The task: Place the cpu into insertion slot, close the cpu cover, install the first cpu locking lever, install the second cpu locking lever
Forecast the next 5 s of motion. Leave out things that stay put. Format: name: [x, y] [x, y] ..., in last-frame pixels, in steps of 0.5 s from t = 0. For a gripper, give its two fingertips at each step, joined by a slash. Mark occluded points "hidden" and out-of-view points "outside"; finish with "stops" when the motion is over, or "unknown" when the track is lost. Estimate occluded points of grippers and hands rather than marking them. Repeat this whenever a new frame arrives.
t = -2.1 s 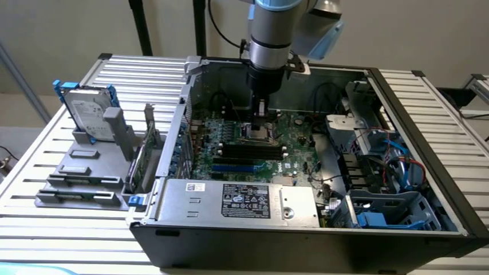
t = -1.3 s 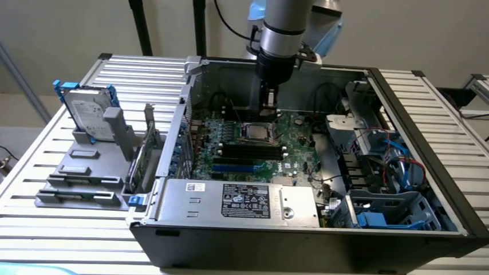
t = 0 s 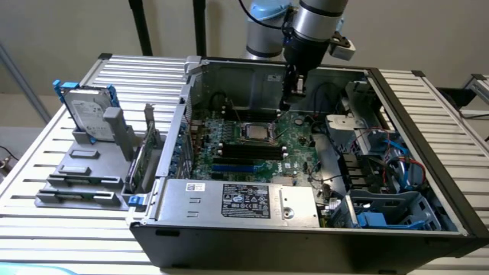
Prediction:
gripper: [284, 111]/[283, 109] [294, 111]/[293, 109] [298, 113]/[298, 111] [298, 117]/[298, 115] [298, 121]/[297, 119] [296, 122]/[296, 120] [295, 123]/[294, 121] [291, 123]/[290, 121] [285, 122]/[285, 120] [279, 122]/[278, 120] [272, 122]/[272, 119]

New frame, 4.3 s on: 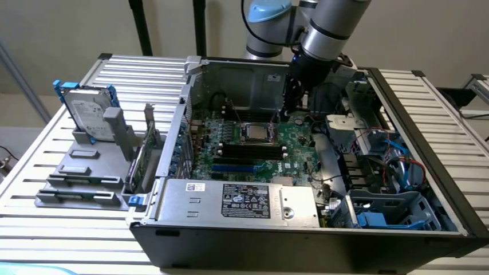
first cpu locking lever: [277, 130] [275, 129] [272, 128] [270, 127] [267, 127] [265, 128] [262, 129] [260, 131] [259, 133] [258, 135] [257, 137]
gripper: [282, 122]/[281, 120] [275, 122]/[274, 119] [268, 121]/[268, 119] [262, 121]/[261, 119] [256, 122]/[256, 120] [251, 123]/[251, 121] [247, 125]/[247, 123] [244, 127]/[244, 125] [241, 129]/[241, 126] stops

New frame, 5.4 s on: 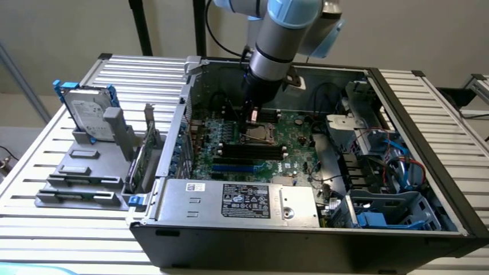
gripper: [241, 133]/[241, 131] [241, 134]/[241, 131] [241, 133]/[241, 131] [240, 130]/[240, 128] [236, 129]/[236, 127] [235, 128]/[235, 126] [235, 128]/[235, 126] [235, 128]/[235, 126] [235, 128]/[235, 126] [233, 127]/[234, 125] [231, 126]/[231, 124]

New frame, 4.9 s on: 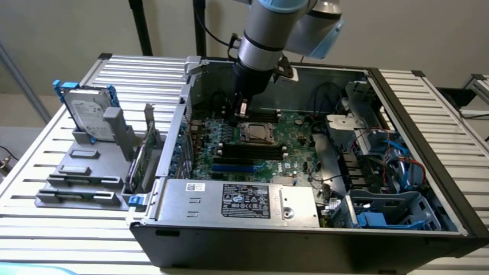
gripper: [232, 126]/[232, 124] [229, 125]/[229, 122] [228, 124]/[228, 121] [227, 123]/[228, 120] [227, 121]/[228, 118] [226, 118]/[227, 116] [226, 117]/[227, 115] [226, 116]/[227, 114] [224, 114]/[225, 112] stops

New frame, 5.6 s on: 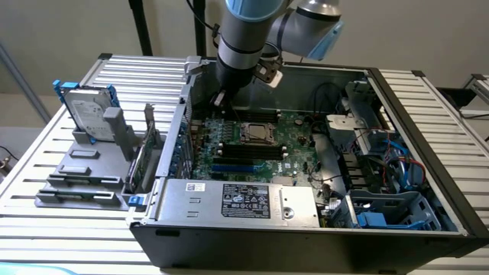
second cpu locking lever: [236, 112] [237, 112] [239, 111] [242, 111] [246, 113] [251, 115] stops
gripper: [224, 109]/[226, 107] [225, 107]/[227, 105] [226, 106]/[228, 104] [234, 106]/[235, 104] [243, 106]/[244, 104] [248, 107]/[249, 105] [248, 107]/[250, 105] [249, 106]/[249, 106] [247, 109]/[247, 108] [246, 111]/[246, 111] [244, 114]/[245, 114]

